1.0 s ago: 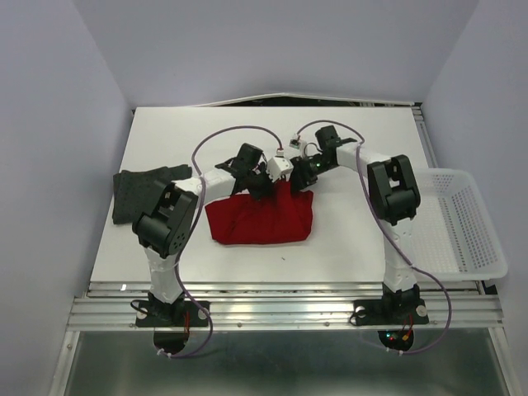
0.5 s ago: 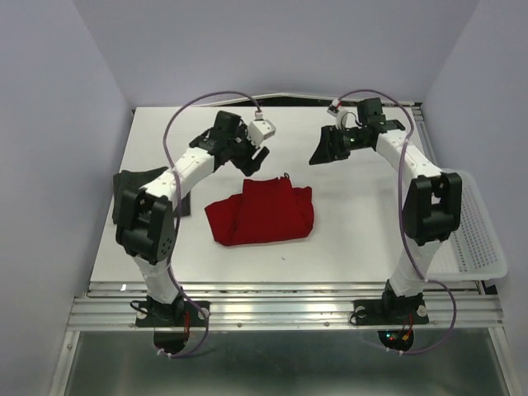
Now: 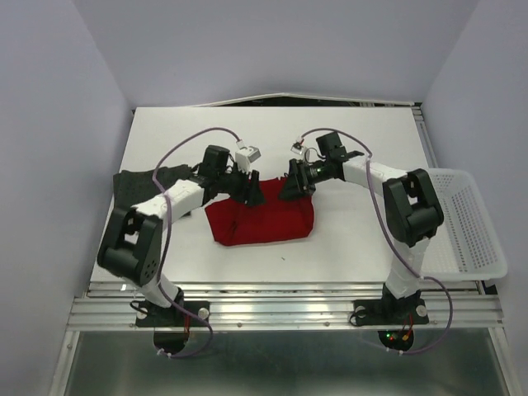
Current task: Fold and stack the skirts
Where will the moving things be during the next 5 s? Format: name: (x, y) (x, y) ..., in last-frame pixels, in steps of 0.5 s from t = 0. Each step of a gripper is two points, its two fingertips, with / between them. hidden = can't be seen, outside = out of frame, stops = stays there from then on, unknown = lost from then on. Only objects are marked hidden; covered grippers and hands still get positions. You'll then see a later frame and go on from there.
red skirt: (261, 213) (261, 201) (260, 196) (260, 195) (259, 193) (257, 191) (247, 185) (217, 166) (171, 171) (156, 187) (154, 189)
robot's left gripper: (257, 196)/(266, 200) (253, 187)/(266, 190) (211, 172)/(233, 178) (205, 200)/(226, 197) (222, 197)/(237, 191) (231, 196)/(235, 195) (226, 190)/(226, 190) (192, 166)/(193, 166) (138, 172)/(140, 172) (124, 194)/(125, 193) (114, 195)/(127, 195)
robot's right gripper: (278, 198)/(284, 200) (276, 196)/(285, 198) (291, 189)/(309, 197) (294, 203)/(311, 216) (285, 195)/(300, 207) (280, 194)/(291, 200) (274, 192)/(276, 192) (242, 172)/(245, 172) (194, 177)/(197, 177) (180, 189)/(183, 188) (175, 192)/(190, 187)

